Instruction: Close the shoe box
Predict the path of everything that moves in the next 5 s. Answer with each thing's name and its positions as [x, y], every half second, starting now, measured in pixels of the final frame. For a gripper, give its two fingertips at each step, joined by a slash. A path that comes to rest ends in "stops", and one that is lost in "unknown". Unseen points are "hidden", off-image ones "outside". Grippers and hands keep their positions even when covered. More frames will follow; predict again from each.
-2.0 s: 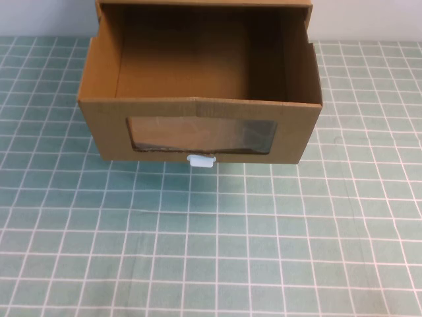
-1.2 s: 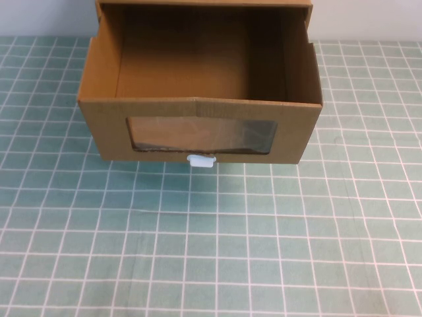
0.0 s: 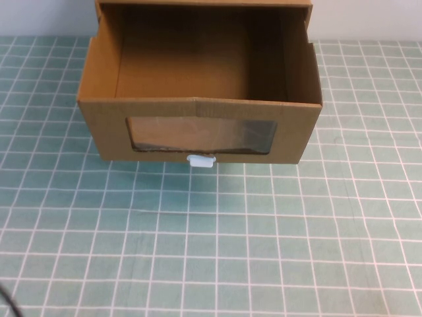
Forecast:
brown cardboard shoe box drawer: [200, 85] [200, 85] [200, 85] [200, 85] [200, 86] [200, 86] [200, 86] [201, 85] [204, 78] [203, 74] [204, 70]
right gripper: outside outside outside outside outside outside outside [226, 138]/[224, 124] [214, 101]/[212, 88] [207, 106]/[204, 91] [200, 95]/[199, 83]

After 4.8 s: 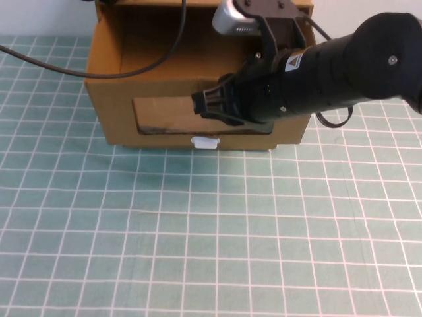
brown cardboard shoe box drawer: [203, 73] [205, 65] [206, 69] [204, 61] [202, 52] [200, 44] stops
right gripper: [196, 108]/[194, 96] [207, 75]/[206, 63] [200, 71]/[200, 55] [203, 53]/[203, 39] [206, 35]/[206, 22] [208, 17]/[208, 6] [371, 92]/[369, 75] outside outside outside outside

